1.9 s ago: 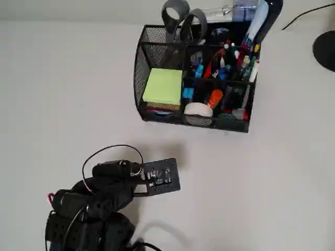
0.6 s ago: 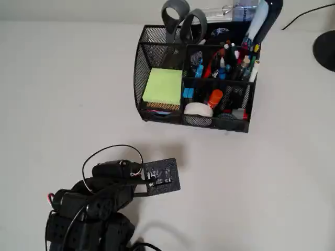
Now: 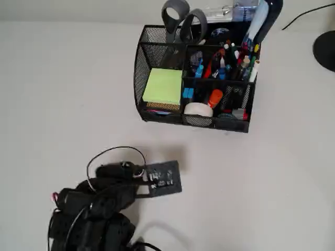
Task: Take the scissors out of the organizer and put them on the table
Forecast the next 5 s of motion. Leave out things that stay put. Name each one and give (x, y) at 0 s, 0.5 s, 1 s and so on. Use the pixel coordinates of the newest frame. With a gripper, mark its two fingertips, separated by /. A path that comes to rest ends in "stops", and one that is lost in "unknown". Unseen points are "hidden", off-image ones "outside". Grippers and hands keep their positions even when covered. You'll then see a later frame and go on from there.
black robot gripper: (121, 167)/(128, 168) (131, 115)/(137, 117) (153, 11)/(160, 15) (183, 4)/(200, 1) (176, 12)/(194, 13) (172, 19)/(189, 22) (177, 20)/(187, 22) (178, 20)/(184, 21) (173, 17)/(180, 19) (169, 15)/(175, 16) (164, 49)/(170, 50)

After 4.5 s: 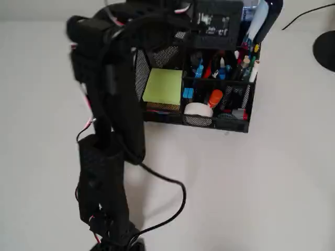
gray-handled scissors: hidden hidden hidden (162, 112) (165, 121) (167, 130) (176, 137) (186, 140) (172, 134) (147, 133) (125, 162)
black robot gripper: (169, 15)/(175, 16) (164, 49)/(170, 50) (159, 83)/(165, 85) (158, 107)/(165, 109) (164, 116)/(170, 117) (169, 125)/(176, 126) (181, 134)/(187, 133) (190, 140)/(195, 137) (174, 134)/(180, 132) (160, 138)/(168, 132) (179, 183)/(192, 166)

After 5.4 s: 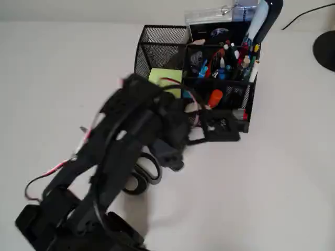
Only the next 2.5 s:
black robot gripper: (177, 168)/(183, 155) (131, 168)/(137, 170) (138, 187)/(144, 190) stops

